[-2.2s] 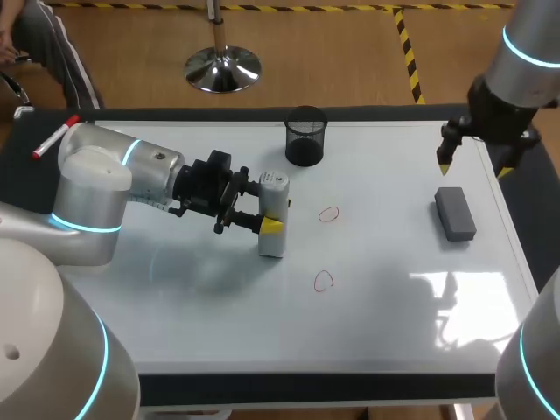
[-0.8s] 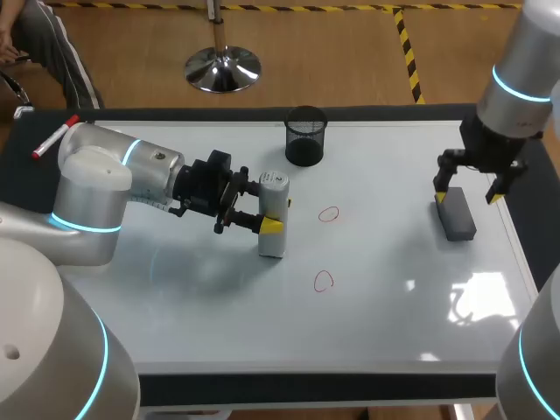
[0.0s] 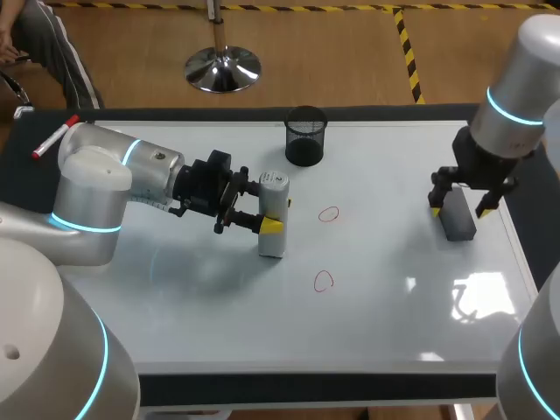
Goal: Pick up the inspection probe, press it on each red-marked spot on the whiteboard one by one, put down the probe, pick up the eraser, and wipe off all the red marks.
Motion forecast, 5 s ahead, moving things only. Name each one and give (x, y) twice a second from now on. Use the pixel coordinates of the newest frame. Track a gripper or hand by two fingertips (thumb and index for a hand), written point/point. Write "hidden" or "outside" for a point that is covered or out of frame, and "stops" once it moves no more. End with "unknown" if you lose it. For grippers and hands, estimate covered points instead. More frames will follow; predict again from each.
gray inspection probe: (273, 214) (273, 214) (273, 214) (273, 214) (273, 214) (273, 214) (273, 214) (273, 210) (269, 200) (250, 190) (223, 183)
robot's left gripper: (290, 204)/(284, 224) (290, 204)/(284, 224) (290, 204)/(284, 224) (290, 204)/(284, 224) (290, 204)/(284, 224) (290, 204)/(284, 224) (290, 204)/(284, 224) (291, 201)/(284, 221) (287, 186)/(280, 206) (275, 173)/(267, 194) (247, 170)/(240, 190)
robot's right gripper: (435, 215)/(474, 216) (433, 220)/(471, 221) (437, 224)/(466, 226) (437, 224)/(460, 225) (436, 221)/(459, 221) (439, 222)/(462, 223) stops

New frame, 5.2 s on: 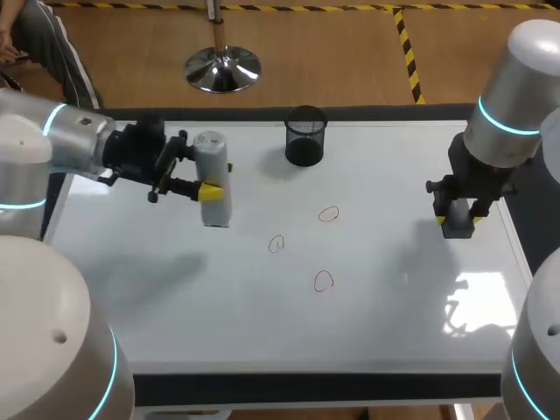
gray inspection probe: (213, 179) (181, 182) (155, 185) (139, 188) stops
dark gray eraser: (456, 211) (456, 211) (456, 211) (456, 211) (456, 211) (446, 217) (423, 231) (395, 242) (362, 245) (335, 247) (310, 249)
robot's left gripper: (231, 167)/(223, 188) (198, 168)/(190, 190) (173, 173)/(166, 195) (158, 175)/(150, 197) stops
robot's right gripper: (440, 223)/(464, 223) (440, 223)/(464, 223) (440, 223)/(464, 223) (440, 223)/(464, 223) (440, 223)/(464, 223) (432, 228)/(455, 229) (409, 242)/(434, 244) (380, 253)/(405, 256) (349, 258)/(374, 260) (323, 259)/(348, 261) (297, 259)/(323, 260)

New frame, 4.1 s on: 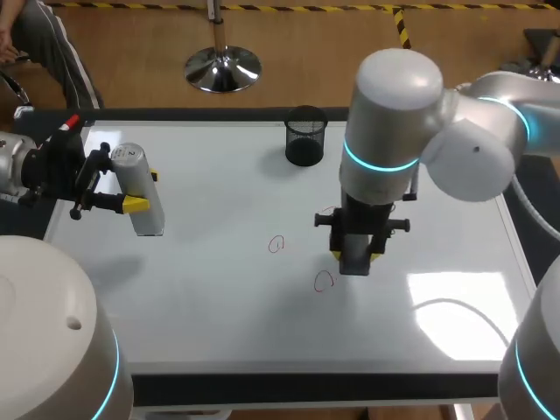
dark gray eraser: (355, 246) (330, 248) (305, 250) (282, 250) (271, 246) (260, 241) (267, 239) (278, 238) (290, 236) (282, 236) (277, 236)
robot's right gripper: (342, 258)/(368, 260) (318, 259)/(343, 260) (292, 259)/(317, 259) (268, 263)/(293, 262) (253, 256)/(278, 256) (247, 252)/(271, 253) (245, 256)/(268, 258) (256, 254)/(279, 255) (278, 249)/(301, 251) (270, 247)/(294, 248) (251, 253)/(275, 252)

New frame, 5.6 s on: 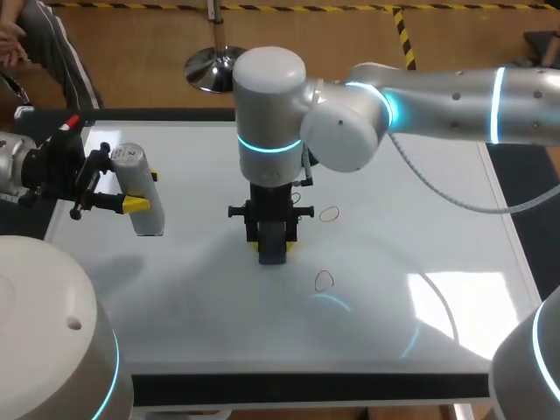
dark gray eraser: (272, 236) (294, 233) (308, 223) (330, 215) (353, 218) (383, 228) (411, 237) (438, 245) (456, 249) stops
human hand: (24, 34)/(25, 57) (14, 24)/(9, 31) (13, 39)/(6, 44) (19, 43)/(12, 48) (19, 45)/(12, 50) (20, 45)/(12, 50) (17, 45)/(11, 51) (6, 46)/(2, 55) (16, 46)/(8, 56) (19, 42)/(12, 51) (20, 42)/(13, 52)
robot's right gripper: (261, 250)/(284, 250) (282, 246)/(306, 247) (295, 238)/(319, 239) (317, 230)/(342, 230) (339, 234)/(365, 232) (368, 245)/(394, 242) (394, 254)/(421, 250) (423, 260)/(450, 258) (438, 263)/(465, 262) stops

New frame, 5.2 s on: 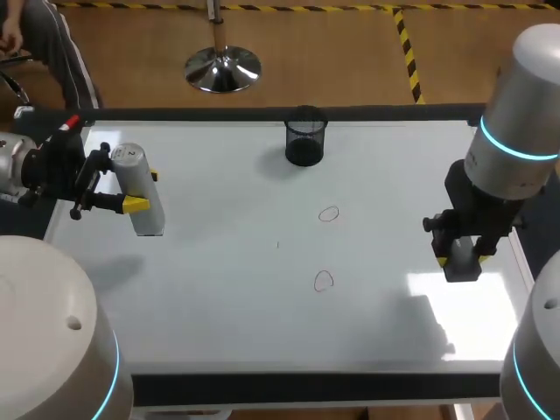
gray inspection probe: (138, 190) (150, 196) (169, 201) (199, 211) (223, 220) (253, 226) (278, 231) (297, 234) (312, 237) (324, 240) (326, 243)
robot's left gripper: (157, 177)/(149, 199) (169, 183)/(162, 205) (186, 187)/(180, 210) (216, 195)/(210, 218) (238, 206)/(234, 230) (271, 212)/(267, 237) (298, 214)/(294, 239) (314, 220)/(311, 245) (328, 224)/(325, 248) (342, 227)/(339, 251) (345, 231)/(342, 254)

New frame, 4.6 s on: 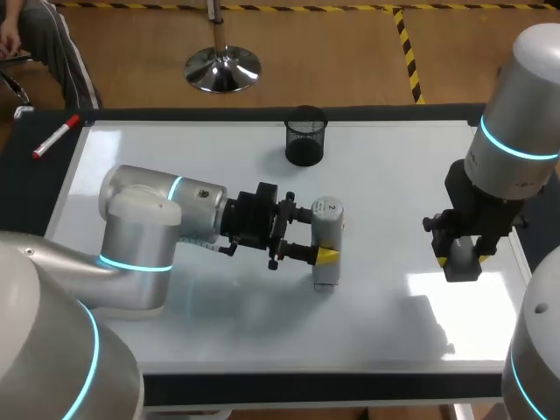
gray inspection probe: (326, 241) (326, 243) (326, 246) (326, 246) (326, 246) (326, 246) (326, 244) (326, 236) (324, 229) (318, 226) (303, 221)
robot's left gripper: (344, 228)/(341, 252) (344, 232)/(341, 255) (344, 235)/(340, 258) (344, 235)/(340, 257) (343, 235)/(340, 257) (343, 235)/(340, 257) (343, 234)/(340, 256) (342, 230)/(338, 253) (343, 216)/(339, 240) (336, 214)/(332, 238) (312, 205)/(307, 229)

